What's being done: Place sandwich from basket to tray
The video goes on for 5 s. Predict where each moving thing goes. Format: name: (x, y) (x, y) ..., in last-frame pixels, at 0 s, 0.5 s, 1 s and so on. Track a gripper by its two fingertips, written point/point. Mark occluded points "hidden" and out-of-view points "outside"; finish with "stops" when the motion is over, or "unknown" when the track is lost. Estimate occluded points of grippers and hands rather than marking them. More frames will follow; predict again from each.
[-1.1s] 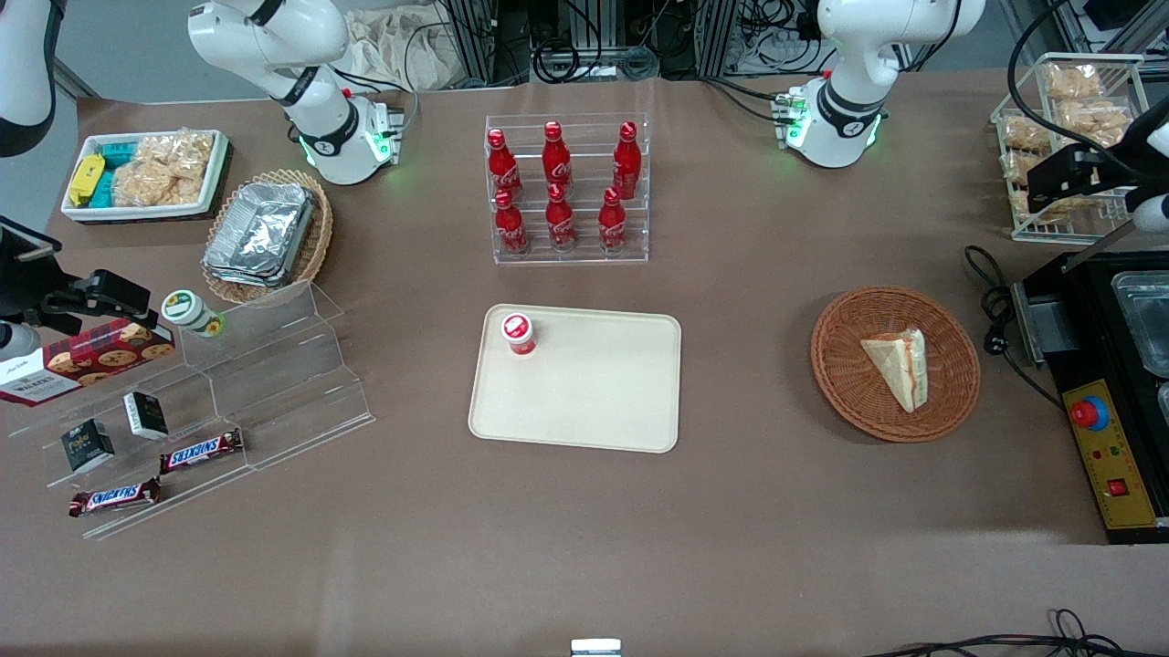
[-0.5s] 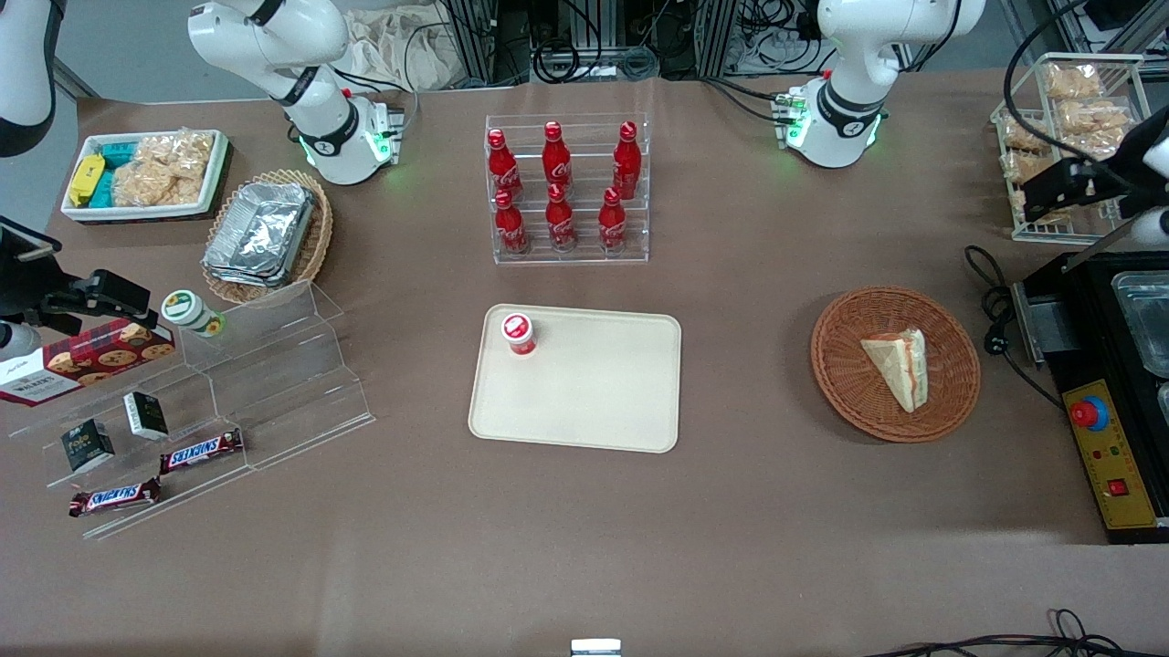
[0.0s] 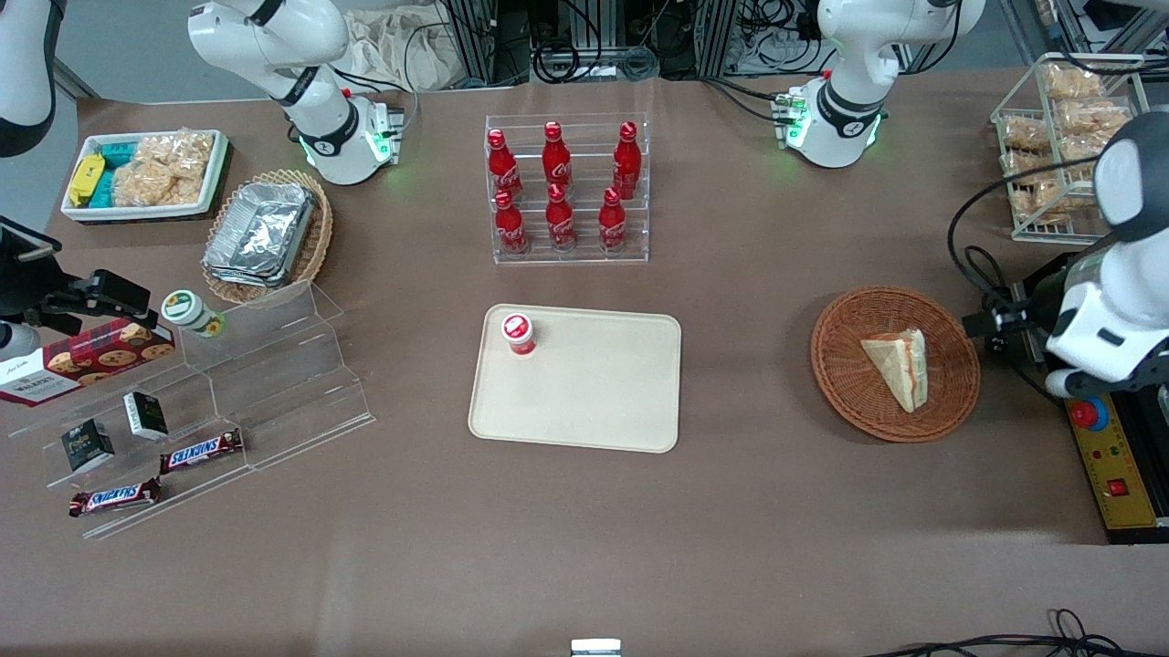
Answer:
triangular sandwich: (899, 367) (899, 367) (899, 367) (902, 369) (874, 363) (789, 339) hidden hidden hidden (648, 370) (648, 370)
gripper: (972, 335)/(1039, 320) (933, 367)/(984, 348) (899, 380)/(942, 359) (896, 376)/(921, 364) (912, 374)/(931, 365) (808, 334)/(833, 329) (662, 338)/(685, 337) (650, 357)/(671, 358) (636, 368)/(663, 370) (620, 389)/(672, 378) (723, 392)/(779, 363)

